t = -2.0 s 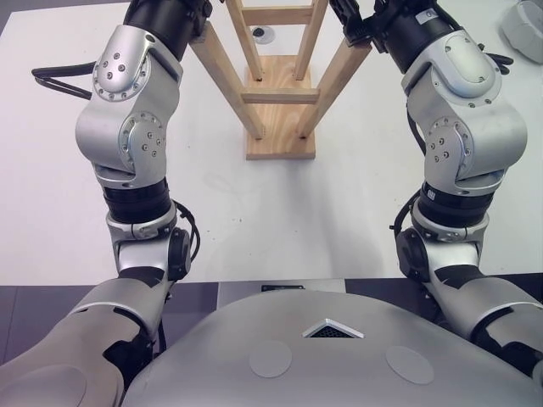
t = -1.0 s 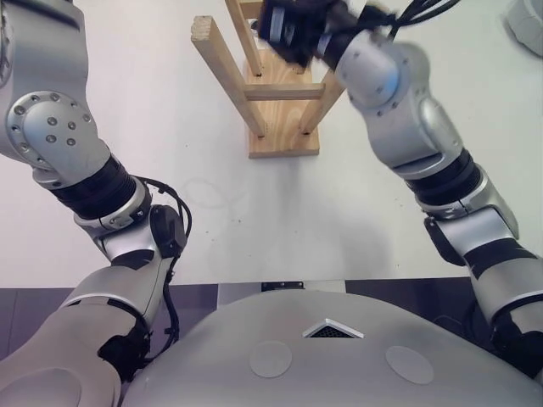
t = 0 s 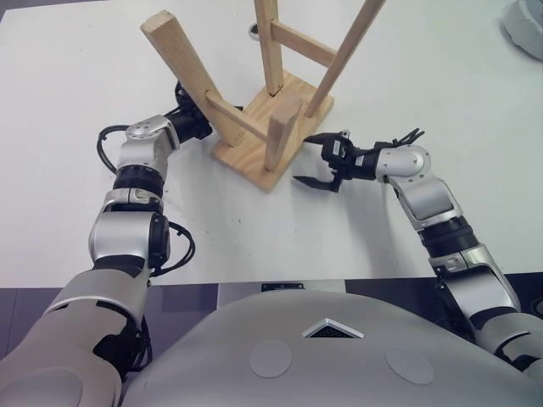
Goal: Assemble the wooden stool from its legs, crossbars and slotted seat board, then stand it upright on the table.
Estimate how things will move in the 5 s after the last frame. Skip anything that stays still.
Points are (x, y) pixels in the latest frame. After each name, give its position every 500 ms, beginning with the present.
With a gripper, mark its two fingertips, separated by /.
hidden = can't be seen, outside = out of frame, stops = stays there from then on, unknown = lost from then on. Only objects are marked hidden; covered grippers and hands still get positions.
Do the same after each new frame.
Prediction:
wooden stool: (268, 92) (255, 102) (255, 117) (255, 117) (274, 125) (293, 132) (299, 129) (301, 124) (302, 120) (306, 122) (316, 126)
left gripper: (204, 83)/(242, 108) (135, 125)/(167, 134) (199, 125)/(226, 145) (195, 109)/(227, 122) (192, 135)/(220, 152) (189, 161)/(213, 182) (178, 144)/(204, 165) (164, 117)/(195, 136) (177, 115)/(205, 138) (208, 142)/(229, 170) (207, 155)/(227, 180)
right gripper: (293, 176)/(304, 139) (357, 125)/(385, 94) (317, 125)/(339, 98) (312, 176)/(317, 139) (335, 152)/(350, 116) (358, 129)/(382, 92) (368, 141)/(391, 105) (375, 163)/(395, 127) (371, 173)/(383, 134) (362, 173)/(369, 133) (368, 183)/(384, 148)

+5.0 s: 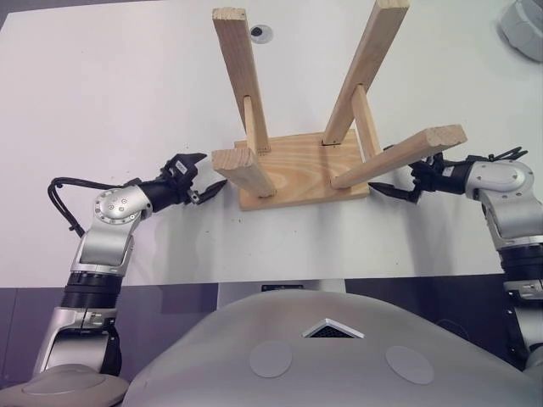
wooden stool: (316, 126) (321, 131) (321, 131) (321, 131) (320, 127) (320, 123) (315, 121) (313, 128) (311, 137) (308, 146) (312, 122)
left gripper: (207, 155)/(227, 180) (221, 159)/(238, 189) (215, 169)/(233, 195) (222, 166)/(240, 195) (217, 165)/(235, 192) (211, 164)/(230, 188) (204, 163)/(225, 186) (200, 160)/(223, 182) (209, 169)/(227, 196) (222, 182)/(234, 214) (214, 134)/(227, 151)
right gripper: (368, 183)/(384, 148) (372, 188)/(383, 148) (372, 190)/(384, 153) (372, 193)/(384, 154) (379, 199)/(386, 163) (387, 206)/(389, 171) (390, 202)/(391, 167) (392, 204)/(393, 168) (385, 215)/(387, 176) (375, 228)/(378, 185) (394, 172)/(398, 148)

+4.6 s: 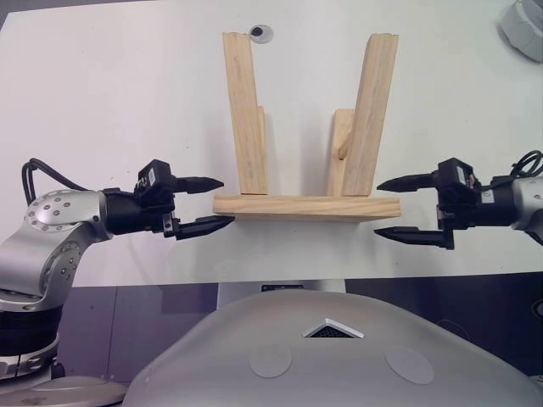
wooden stool: (308, 148) (313, 115) (319, 83) (323, 56) (307, 51) (297, 56) (300, 60) (304, 63) stops
left gripper: (224, 184)/(235, 218) (212, 121)/(225, 135) (200, 59)/(216, 52) (208, 16)/(212, 7) (201, 30)/(217, 33) (201, 61)/(225, 59) (181, 59)/(204, 54) (137, 41)/(166, 41) (100, 33)/(134, 35) (99, 46)/(132, 46) (95, 46)/(128, 46)
right gripper: (373, 231)/(377, 187) (399, 158)/(404, 138) (424, 85)/(430, 88) (449, 22)/(449, 32) (415, 0)/(411, 11) (391, 0)/(388, 19) (415, 2)/(424, 20) (450, 5)/(477, 15) (467, 17)/(509, 17) (448, 38)/(491, 33) (445, 40)/(488, 33)

